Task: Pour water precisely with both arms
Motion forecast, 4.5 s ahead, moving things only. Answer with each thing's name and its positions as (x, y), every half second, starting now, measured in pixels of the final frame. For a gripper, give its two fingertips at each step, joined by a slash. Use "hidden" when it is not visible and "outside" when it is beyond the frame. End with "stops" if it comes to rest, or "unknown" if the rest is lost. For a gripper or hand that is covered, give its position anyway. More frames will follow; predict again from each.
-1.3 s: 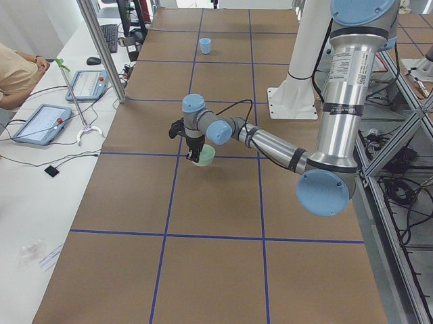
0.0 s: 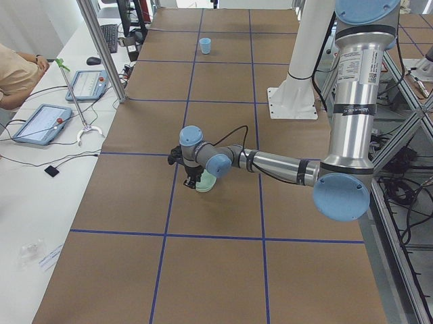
robot's left gripper: (194, 188)/(197, 183) (179, 192)/(189, 175) (162, 207)/(174, 188) (167, 231)/(178, 208) (180, 242)/(184, 217) (184, 242)/(186, 217) (182, 239)/(185, 214) (185, 241)/(188, 216) (191, 245)/(193, 220) (198, 250)/(198, 225)

